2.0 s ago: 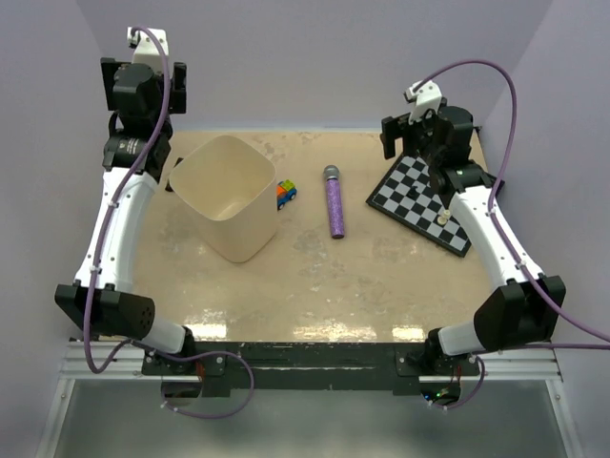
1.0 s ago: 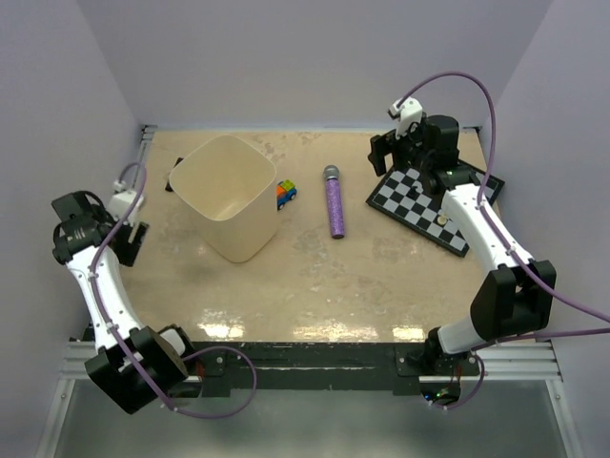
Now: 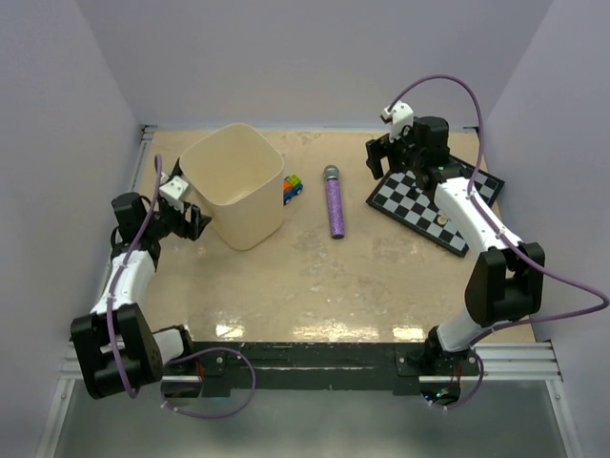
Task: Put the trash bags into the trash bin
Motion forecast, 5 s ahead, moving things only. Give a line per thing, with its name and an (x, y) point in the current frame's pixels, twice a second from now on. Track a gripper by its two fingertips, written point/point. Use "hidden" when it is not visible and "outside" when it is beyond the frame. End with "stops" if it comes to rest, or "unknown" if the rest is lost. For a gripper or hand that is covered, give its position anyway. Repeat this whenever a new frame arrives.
black trash bag: (174, 175) (174, 175) (174, 175) (174, 176) (169, 206) (192, 200) (254, 242) (297, 268) (301, 266) (304, 264) (307, 263)
black trash bag roll: (174, 175) (174, 175) (174, 175) (174, 176) (169, 206) (192, 200) (254, 242) (297, 268) (301, 266) stops
cream trash bin: (234, 185) (234, 183) (234, 183) (234, 183) (234, 183) (234, 183) (234, 183) (232, 180) (226, 175) stops
robot's left gripper: (191, 205)/(210, 218) (152, 182)/(176, 191) (158, 160)/(173, 165) (171, 172)/(179, 175) (171, 204)/(172, 204) (193, 202)/(194, 203) (288, 263)/(289, 264) (299, 264)/(301, 264) (298, 266)/(303, 262) (297, 266)/(300, 264) (280, 265)/(295, 259)
robot's right gripper: (368, 162)/(396, 146) (369, 162)/(397, 146) (370, 163)/(398, 147) (373, 168)/(401, 151) (371, 170)/(399, 153) (368, 179)/(396, 164) (367, 190)/(395, 178) (351, 239)/(371, 236) (311, 260)/(323, 258) (306, 263)/(311, 262) (305, 256)/(305, 256)

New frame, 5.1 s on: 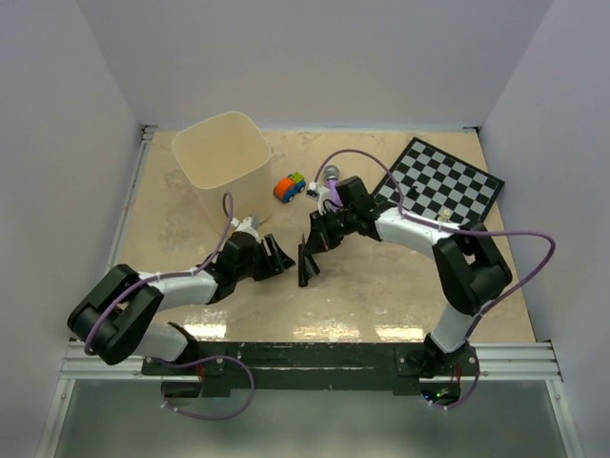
black trash bag: (307, 262) (304, 242) (301, 223) (311, 207) (318, 199) (328, 206) (334, 196) (339, 188) (343, 185) (349, 182) (359, 177)
black trash bag roll: (302, 265) (289, 264) (276, 263) (273, 263) (274, 262) (274, 262) (276, 261) (284, 258) (289, 256) (296, 254) (311, 249)
robot's left gripper: (278, 267)/(293, 262) (276, 263)/(291, 262) (264, 255)/(279, 252) (259, 253)/(273, 251) (256, 253)/(270, 251) (256, 253)/(268, 251) (254, 254)/(271, 252) (259, 256)/(276, 255) (265, 258)/(281, 259) (267, 256)/(282, 256) (271, 254)/(286, 253)
robot's right gripper: (304, 253)/(304, 253) (310, 223)/(310, 223) (312, 178)/(312, 178) (338, 151)/(338, 151) (351, 132)/(351, 132) (367, 136)/(367, 136) (383, 127)/(383, 127) (389, 114)/(389, 114) (392, 108)/(392, 108) (398, 104)/(398, 104) (401, 93)/(401, 93)

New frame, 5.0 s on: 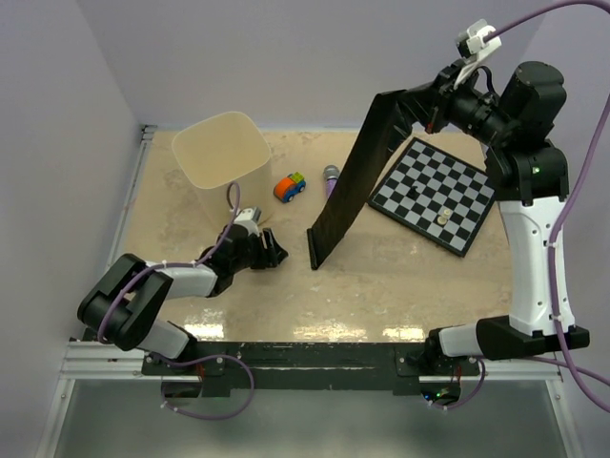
black trash bag: (360, 177) (364, 177) (388, 187) (398, 198) (380, 208) (368, 195) (355, 145) (332, 125) (308, 150) (287, 163) (258, 168)
black trash bag roll: (313, 249) (314, 249) (314, 249) (313, 252) (303, 212) (279, 163) (229, 111) (209, 94) (229, 107) (236, 106) (234, 102)
robot's left gripper: (271, 253)/(286, 253) (282, 250)/(296, 251) (301, 245)/(314, 245) (312, 243)/(316, 243) (301, 219)/(301, 219) (289, 158)/(289, 158) (204, 89)/(204, 89) (195, 80)/(195, 80) (228, 98)/(228, 98) (239, 97)/(239, 97) (237, 97)/(237, 97)
robot's right gripper: (402, 92)/(402, 92) (410, 89)/(410, 89) (457, 98)/(457, 98) (465, 110)/(465, 110) (457, 159)/(457, 159) (451, 159)/(451, 159) (492, 146)/(492, 146) (504, 147)/(504, 147) (423, 151)/(456, 137) (355, 142)/(374, 110) (278, 148)/(286, 110)

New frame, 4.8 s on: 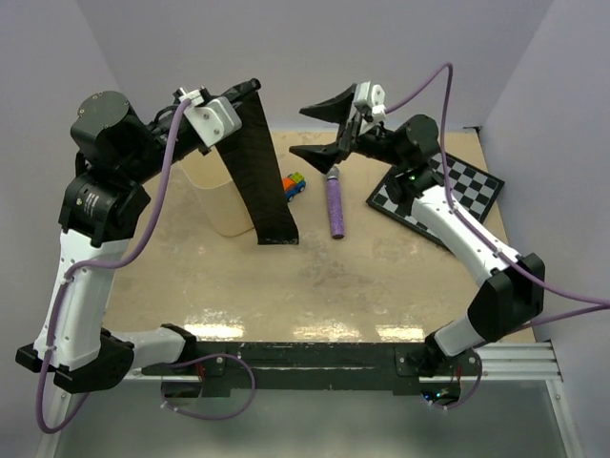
black trash bag: (256, 168) (261, 169) (254, 173) (259, 170) (261, 169) (272, 176) (278, 173) (279, 155) (280, 136) (293, 160) (323, 168)
black trash bag roll: (234, 101) (234, 103) (233, 103) (230, 101) (229, 105) (243, 110) (246, 111) (249, 83) (257, 51) (280, 72) (173, 59)
robot's left gripper: (240, 96)/(240, 96) (235, 99)/(235, 99) (234, 99)/(234, 99) (230, 97)/(230, 97) (224, 97)/(224, 97) (231, 100)/(231, 100) (240, 103)/(240, 103) (245, 78)/(245, 78) (249, 53)/(249, 53) (273, 52)/(273, 52) (172, 42)/(172, 42)
robot's right gripper: (290, 147)/(300, 111) (243, 138)/(249, 100) (231, 127)/(237, 101) (224, 119)/(226, 110) (234, 127)/(234, 127) (247, 152)/(247, 152) (249, 142)/(249, 142) (248, 113)/(248, 113) (250, 91)/(250, 91) (258, 142)/(258, 142) (301, 111)/(301, 111)

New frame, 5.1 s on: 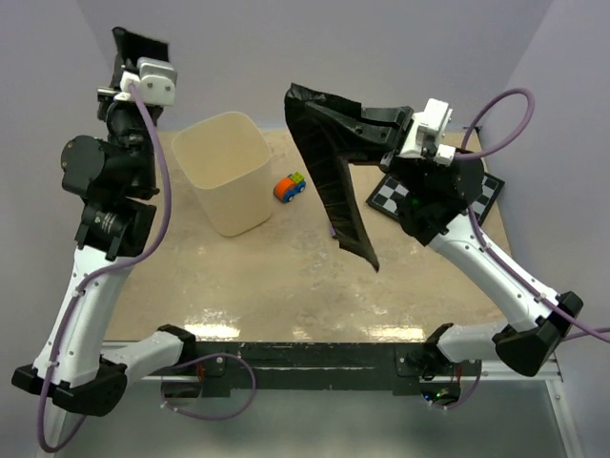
black trash bag: (330, 167) (331, 167) (331, 160) (328, 162) (326, 164) (325, 164) (323, 141) (321, 118) (320, 94) (322, 97) (310, 106)
black trash bag roll: (141, 52) (162, 207) (171, 191) (172, 200) (168, 215) (160, 235) (159, 236) (159, 236) (159, 236) (159, 236) hidden
cream trash bin: (224, 173) (224, 173) (211, 167) stops
robot's left gripper: (128, 56)/(128, 56) (151, 199)/(151, 199) (167, 174)/(167, 174) (168, 198)/(168, 198) (157, 209)/(157, 209) (150, 227)/(150, 227) (114, 197)/(147, 204) (240, 180)/(255, 207) (284, 165)/(294, 193) (308, 163)/(314, 191) (260, 173)/(274, 204)
robot's right gripper: (309, 100)/(309, 100) (317, 94)/(317, 94) (316, 87)/(316, 87) (312, 84)/(312, 84) (309, 85)/(309, 85) (311, 88)/(311, 88) (313, 86)/(313, 86) (347, 1)/(347, 1) outside (330, 2)/(330, 2) (336, 7)/(336, 7)

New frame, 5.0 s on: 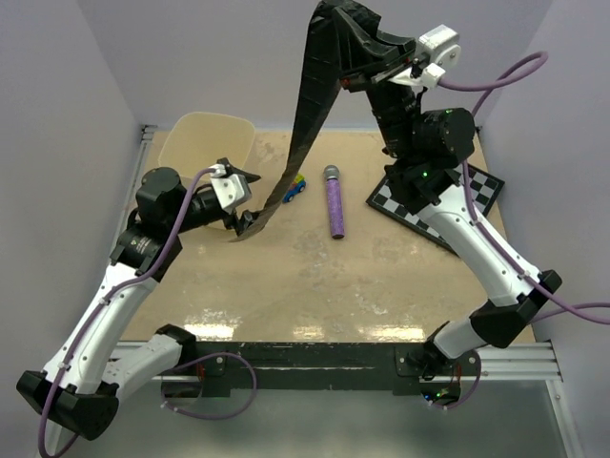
black trash bag: (309, 107) (297, 119) (285, 125) (289, 137) (302, 146) (312, 179) (290, 205) (285, 217) (284, 214) (295, 203) (323, 184)
robot's left gripper: (260, 178)/(274, 209) (264, 198)/(274, 229) (270, 175)/(285, 206) (298, 162)/(305, 195) (312, 185)/(312, 185) (303, 211)/(303, 211) (288, 206)/(288, 206) (288, 205)/(288, 205) (288, 203)/(288, 203) (275, 163)/(288, 175) (257, 152)/(270, 179)
robot's right gripper: (337, 6)/(337, 6) (316, 8)/(316, 8) (271, 63)/(271, 63) (269, 80)/(269, 80) (287, 64)/(287, 64) (362, 115)/(386, 108) (313, 212)/(321, 168) (301, 229)/(286, 201) (281, 231)/(276, 225) (302, 194)/(302, 194) (318, 144)/(318, 144)

